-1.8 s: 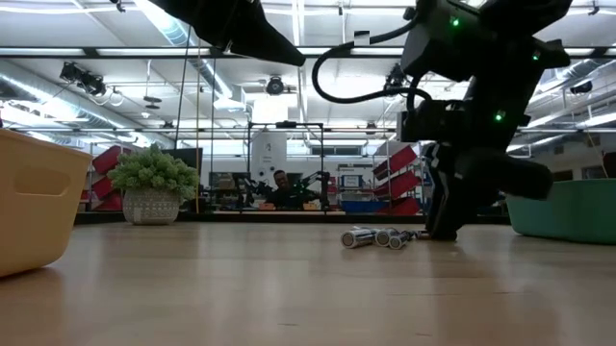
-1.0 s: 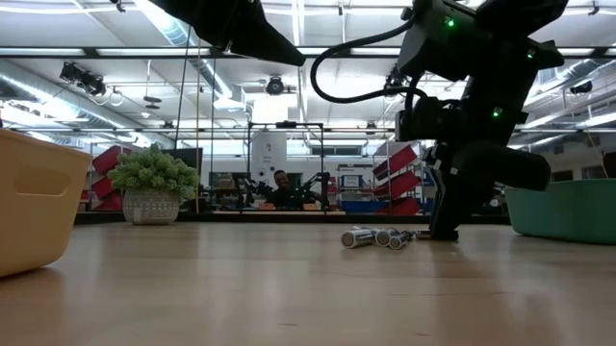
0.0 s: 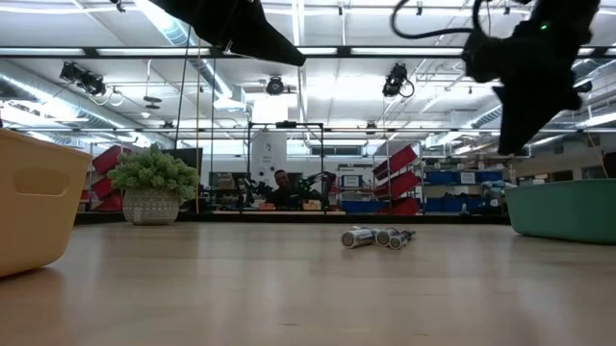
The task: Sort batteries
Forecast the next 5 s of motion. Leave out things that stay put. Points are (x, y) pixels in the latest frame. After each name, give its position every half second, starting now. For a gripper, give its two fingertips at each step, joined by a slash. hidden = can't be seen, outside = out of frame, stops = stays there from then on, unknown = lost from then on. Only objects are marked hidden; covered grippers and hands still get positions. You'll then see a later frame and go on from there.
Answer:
robot's right gripper: (507, 154)/(507, 154) (558, 157)/(559, 157) (577, 183)/(577, 183) (574, 186)/(582, 187) (553, 175)/(558, 176) (460, 117)/(460, 117) (395, 127)/(395, 127) (401, 191)/(400, 191) (413, 214)/(405, 208) (417, 245)/(408, 235) (425, 246)/(416, 239)

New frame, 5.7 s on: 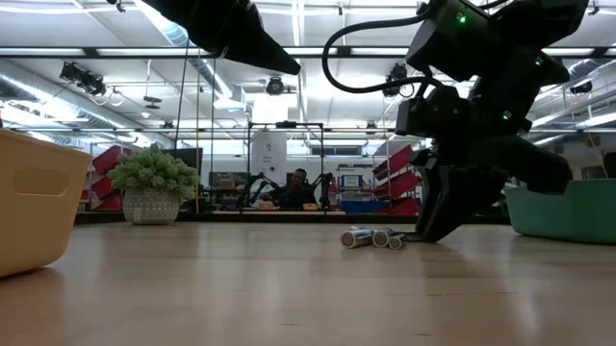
slim silver battery: (413, 236) (415, 236) (440, 210) (483, 167) (557, 152) (588, 168) hidden hidden hidden hidden hidden
silver battery with black end: (364, 233) (356, 233) (350, 233) (349, 233) (351, 233) stops
robot's right gripper: (442, 252)/(434, 248) (441, 252)/(440, 251) (453, 216)/(452, 216) (486, 164)/(486, 164) (566, 150)/(566, 151) (602, 168)/(606, 168) (600, 167)/(608, 167) (514, 128)/(518, 130) (413, 96)/(415, 99) (380, 136)/(377, 135) (392, 179)/(386, 177)

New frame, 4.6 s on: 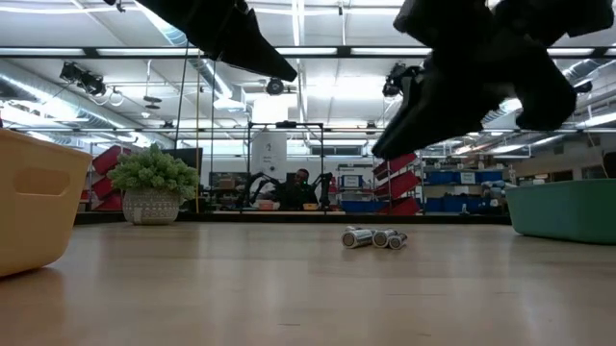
thick silver battery: (359, 238) (359, 238) (359, 238) (359, 238) (359, 238) (360, 238) (356, 228) (361, 185) (426, 136) (513, 129) (552, 151)
slim silver battery: (398, 241) (398, 241) (398, 241) (398, 241) (409, 242) (420, 243) (427, 243) stops
thick silver battery: (385, 237) (385, 237) (385, 237) (385, 237) (398, 238) (410, 238) (419, 238) stops
robot's right gripper: (385, 155)/(381, 154) (386, 178)/(381, 176) (358, 210)/(352, 205) (365, 223)/(356, 216) (364, 251)/(355, 243) (359, 248)/(357, 246) (352, 233)/(350, 231) (345, 185)/(344, 185) (408, 134)/(408, 135) (517, 132)/(518, 133) (541, 154)/(545, 156)

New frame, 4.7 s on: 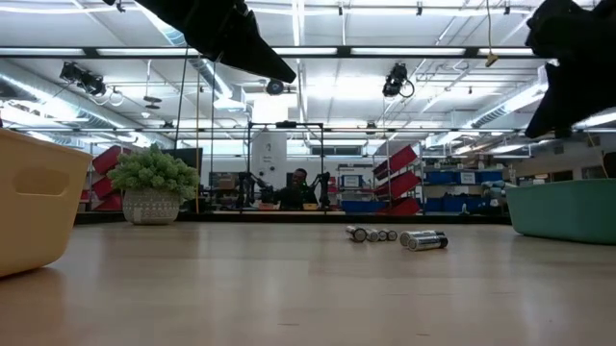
thick silver battery: (545, 134) (557, 162) (560, 162) (560, 162) hidden hidden hidden hidden hidden hidden hidden
slim silver battery: (427, 243) (427, 243) (427, 243) (427, 243) (427, 243) (427, 243) (427, 243) (427, 243) (424, 242) (417, 241) (411, 241)
thick silver battery: (422, 238) (422, 238) (422, 238) (422, 238) (422, 238) (422, 238) (422, 238) (422, 238) (405, 237) (373, 235) (373, 235)
robot's left gripper: (293, 79)/(293, 78) (289, 90)/(290, 90) (292, 86)/(293, 86) stops
robot's right gripper: (533, 137)/(534, 138) (547, 165)/(551, 166) (547, 167)/(555, 170) (547, 167)/(555, 170) (543, 165)/(552, 168) (509, 111)/(515, 116) (433, 43)/(432, 50) (426, 133)/(420, 134) (458, 229)/(446, 223) (447, 238)/(436, 231) (434, 249)/(424, 243)

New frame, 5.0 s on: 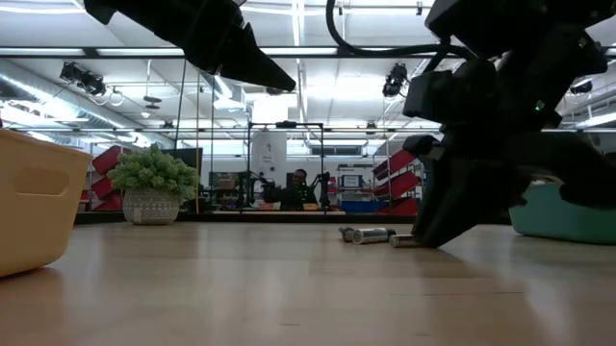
slim silver battery: (411, 241) (412, 241) (453, 187) (529, 143) (584, 148) hidden hidden hidden hidden hidden hidden
robot's right gripper: (434, 249)/(424, 243) (433, 254)/(431, 253) (439, 178)/(439, 178) (549, 139)/(550, 139) (595, 151)/(596, 151) (545, 144)/(545, 144) (432, 82)/(432, 82) (383, 79)/(383, 79) (356, 152)/(356, 152) (376, 208)/(373, 205) (382, 218)/(376, 213)

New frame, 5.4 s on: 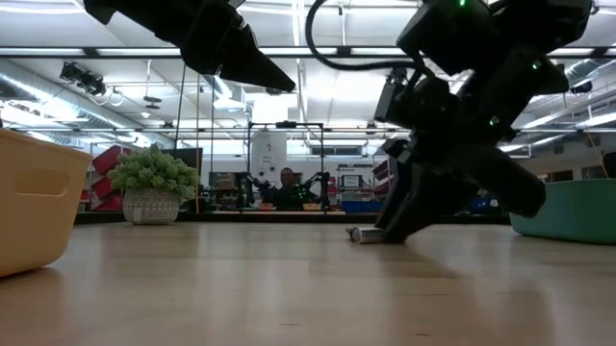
thick silver battery: (375, 235) (380, 235) (384, 235) (436, 156) (537, 126) (559, 153) hidden hidden hidden hidden hidden
robot's left gripper: (292, 86)/(293, 86) (292, 87)/(292, 87) (292, 87)/(292, 87) (292, 87)/(292, 87) (292, 87)/(292, 87) (292, 87)/(292, 87) (292, 87)/(292, 87) (292, 87)/(292, 87) (306, 73)/(309, 64) (314, 182)/(324, 174) (322, 217)/(336, 210)
robot's right gripper: (389, 239)/(382, 232) (390, 244)/(385, 238) (390, 237)/(388, 235) (441, 155)/(440, 156) (538, 124)/(539, 125) (571, 164)/(575, 165) (551, 160)/(561, 162) (445, 94)/(448, 99) (425, 81)/(427, 84) (416, 76)/(419, 81) (415, 75)/(418, 79)

